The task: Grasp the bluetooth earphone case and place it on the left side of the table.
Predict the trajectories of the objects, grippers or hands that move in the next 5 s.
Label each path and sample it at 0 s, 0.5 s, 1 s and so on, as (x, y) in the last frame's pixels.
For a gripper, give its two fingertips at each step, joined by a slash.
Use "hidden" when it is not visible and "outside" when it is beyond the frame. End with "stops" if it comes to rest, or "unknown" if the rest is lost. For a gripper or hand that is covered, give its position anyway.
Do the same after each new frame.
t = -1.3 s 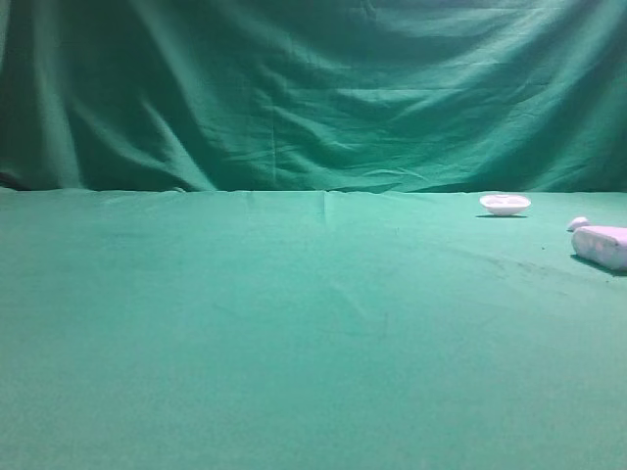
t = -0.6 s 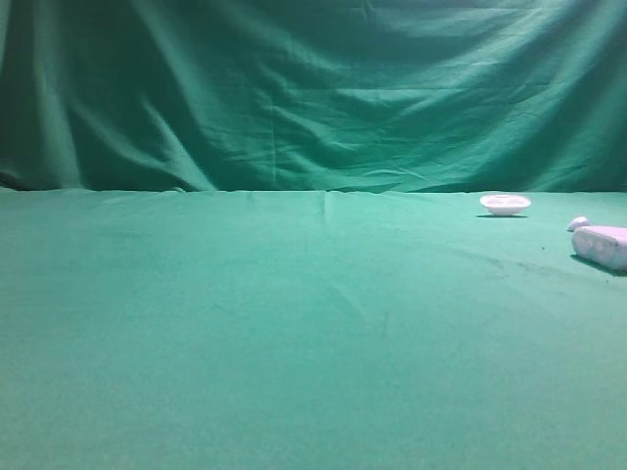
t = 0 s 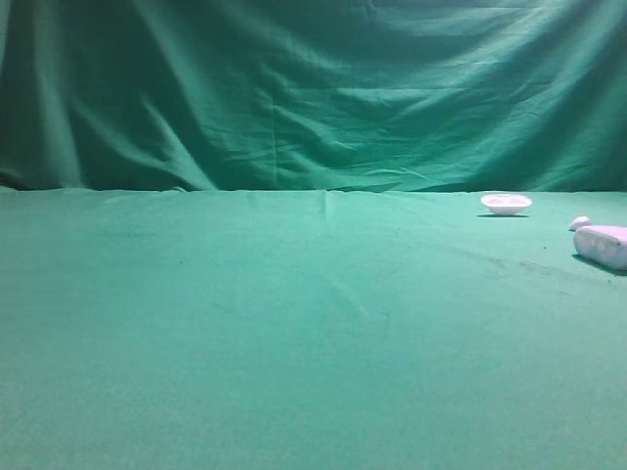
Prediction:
white earphone case: (605, 248) (605, 248) (605, 248) (605, 248) (607, 248) (606, 239) (544, 180) (321, 206) (98, 232) (76, 238) (76, 238)
black robot gripper: outside outside outside (592, 202)/(625, 202) (591, 225)/(625, 225) (584, 253)/(625, 251) (507, 191)/(577, 186) (280, 213)/(361, 207) (52, 235)/(145, 228) (51, 161)/(122, 158) outside

